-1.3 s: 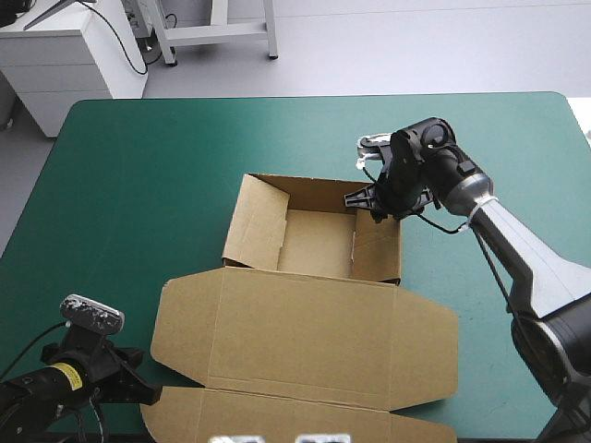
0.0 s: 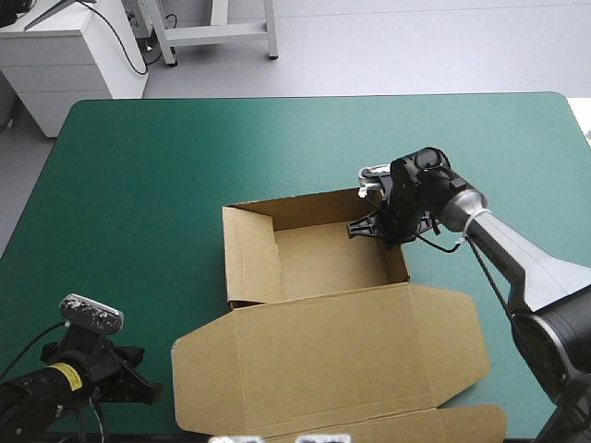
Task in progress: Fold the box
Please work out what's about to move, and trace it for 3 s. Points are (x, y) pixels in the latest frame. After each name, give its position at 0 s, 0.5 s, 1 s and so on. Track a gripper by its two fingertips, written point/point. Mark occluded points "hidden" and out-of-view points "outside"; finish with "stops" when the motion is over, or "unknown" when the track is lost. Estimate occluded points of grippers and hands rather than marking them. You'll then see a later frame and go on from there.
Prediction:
brown cardboard box: (330, 335) (412, 292) (450, 287) (486, 282) stops
left gripper: (142, 348)/(142, 355) (139, 362)/(139, 370) (141, 362)/(141, 369) (143, 361)/(143, 368) (138, 354)/(138, 362) (149, 349)/(149, 357) (161, 344)/(161, 352)
right gripper: (389, 248)/(394, 246) (496, 229)/(501, 227) outside outside outside outside (512, 353)/(515, 348)

